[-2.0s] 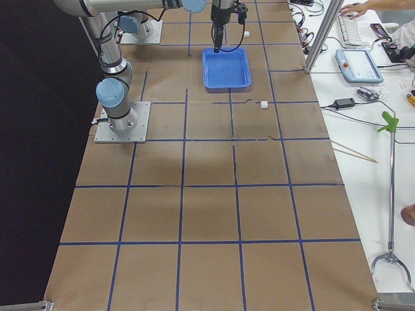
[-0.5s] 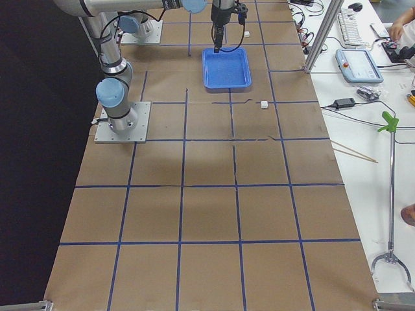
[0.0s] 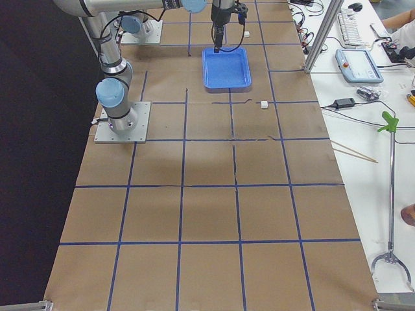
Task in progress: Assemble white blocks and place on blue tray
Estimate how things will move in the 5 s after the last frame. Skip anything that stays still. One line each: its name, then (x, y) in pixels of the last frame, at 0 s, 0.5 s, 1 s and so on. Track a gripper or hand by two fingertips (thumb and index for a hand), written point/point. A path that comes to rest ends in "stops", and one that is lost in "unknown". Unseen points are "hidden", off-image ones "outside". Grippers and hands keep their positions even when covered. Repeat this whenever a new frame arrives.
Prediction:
small white block: (247, 34) (247, 34) (247, 34) (247, 34) (247, 34) hidden hidden (240, 42) (231, 53) (224, 61) (223, 63)
robot's left gripper: outside/(220, 2) (229, 1)/(229, 8) (240, 13)/(241, 19) (241, 25)/(243, 32) (243, 30)/(246, 37) (245, 32)/(246, 35) (247, 30)/(246, 32) (240, 41)/(236, 43) (231, 56)/(226, 57) (226, 62)/(221, 61) (224, 65)/(219, 65)
robot's right gripper: (216, 39)/(216, 52) (216, 39)/(216, 52) (218, 39)/(218, 52) (219, 40)/(227, 52) (221, 47)/(237, 56) (235, 57)/(255, 60) (251, 73)/(270, 74) (255, 86)/(272, 87) (256, 97)/(273, 98) (257, 103)/(273, 102) (256, 105)/(272, 104)

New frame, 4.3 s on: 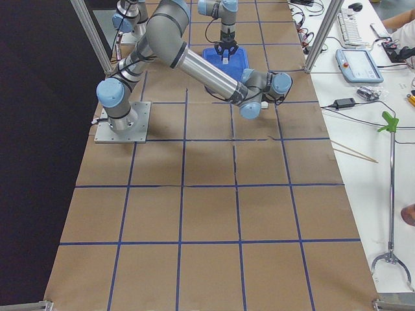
small white block: (264, 104) (264, 104) (264, 104) (264, 104) (265, 104) (254, 87) (243, 76) (232, 74) (222, 72) stops
robot's left gripper: (228, 60)/(222, 60) (224, 64)/(219, 64) (224, 65)/(218, 65) (231, 54)/(216, 56) (222, 23)/(207, 25) outside/(209, 6) outside stops
robot's right gripper: (257, 101)/(273, 101) (256, 105)/(272, 104) (256, 105)/(272, 104) (261, 105)/(267, 104) (263, 102)/(269, 101) (257, 85)/(264, 85) (238, 73)/(244, 73) (226, 69)/(232, 69) (219, 71)/(225, 71) stops

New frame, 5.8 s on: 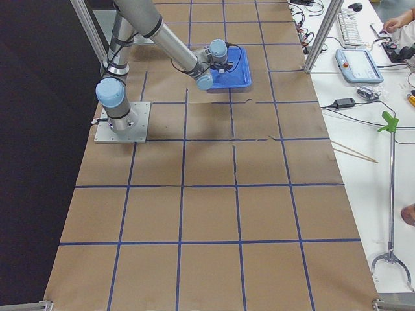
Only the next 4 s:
human hand: (389, 31)/(382, 30) (388, 29)/(380, 28) (387, 27)/(379, 26) (387, 27)/(380, 26) (387, 27)/(380, 26) (388, 27)/(382, 26) (386, 23)/(380, 19) outside outside
robot's right gripper: (219, 70)/(224, 70) (219, 70)/(224, 70) (218, 70)/(224, 70) (218, 70)/(224, 70) (217, 70)/(225, 70) (216, 70)/(226, 70) (215, 67)/(229, 68) (218, 63)/(232, 65) (221, 60)/(235, 68)

